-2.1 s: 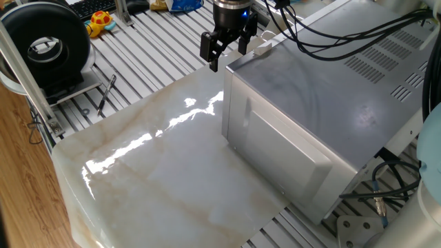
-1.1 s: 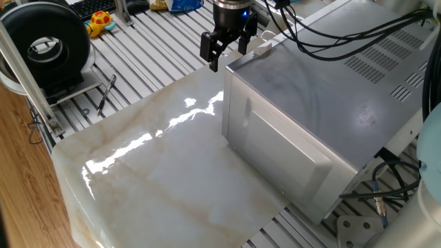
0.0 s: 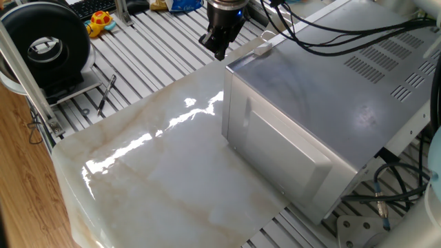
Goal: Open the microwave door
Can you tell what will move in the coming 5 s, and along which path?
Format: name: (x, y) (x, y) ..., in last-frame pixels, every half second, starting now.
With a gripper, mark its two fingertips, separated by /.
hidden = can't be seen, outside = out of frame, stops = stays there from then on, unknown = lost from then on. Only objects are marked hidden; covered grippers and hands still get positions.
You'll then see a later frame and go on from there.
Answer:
gripper: (218, 58)/(218, 57) (220, 57)/(220, 57) (216, 57)/(218, 56) (216, 60)/(225, 55) (217, 60)/(224, 56) (223, 63)/(233, 56) (226, 63)/(236, 57) (242, 52)/(252, 46) (243, 50)/(252, 44) (236, 54)/(246, 48) (237, 53)/(248, 47)

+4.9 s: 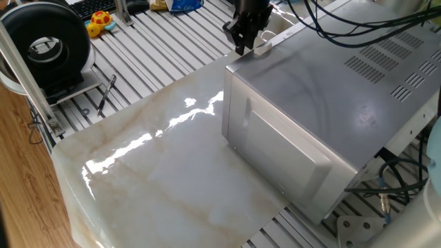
gripper: (237, 53)/(247, 47) (237, 56)/(247, 50) (238, 59)/(248, 53) (238, 61)/(248, 55) (239, 62)/(249, 56) (240, 62)/(249, 57) (240, 63)/(248, 58) stops

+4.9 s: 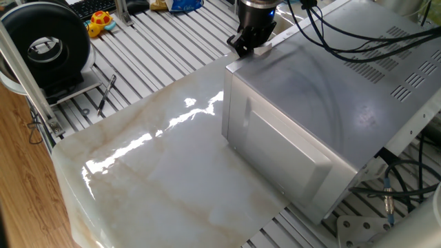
gripper: (241, 65)/(248, 61) (242, 65)/(249, 61) (244, 63)/(247, 61) (242, 63)/(242, 62) (241, 61)/(241, 61) (238, 60)/(239, 60) (237, 59)/(237, 59) (234, 58)/(234, 58) (232, 59)/(239, 55) (231, 56)/(246, 47) (235, 59)/(246, 53)

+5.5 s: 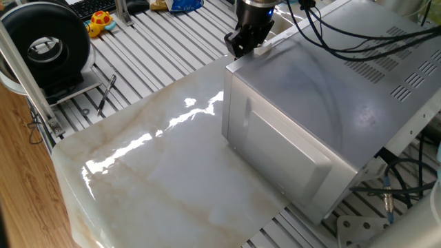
gripper: (236, 63)/(245, 59) (238, 65)/(246, 61) (241, 64)/(246, 61) (242, 62)/(243, 62) (235, 63)/(250, 56) (234, 62)/(250, 52) (231, 57)/(248, 48) (235, 62)/(250, 54) (235, 66)/(248, 59) stops

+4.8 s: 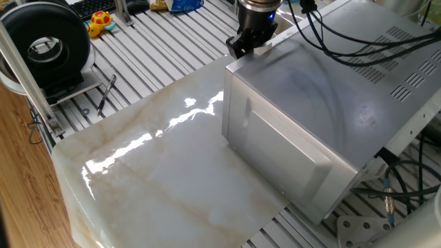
gripper: (239, 67)/(250, 61) (242, 66)/(246, 64) (242, 64)/(243, 64) (239, 60)/(239, 60) (224, 65)/(224, 65) (215, 63)/(235, 53) (228, 56)/(245, 46) (238, 62)/(250, 55) (240, 65)/(247, 61) (242, 64)/(243, 64) (241, 59)/(241, 59)

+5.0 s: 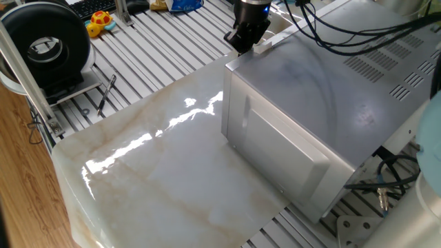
gripper: (241, 60)/(241, 59) (231, 62)/(249, 51) (229, 60)/(248, 48) (234, 63)/(252, 52) (237, 67)/(250, 59) (238, 68)/(250, 61) (239, 70)/(249, 64) (240, 70)/(249, 65) (241, 70)/(250, 65) (243, 70)/(252, 65) (247, 69)/(249, 68)

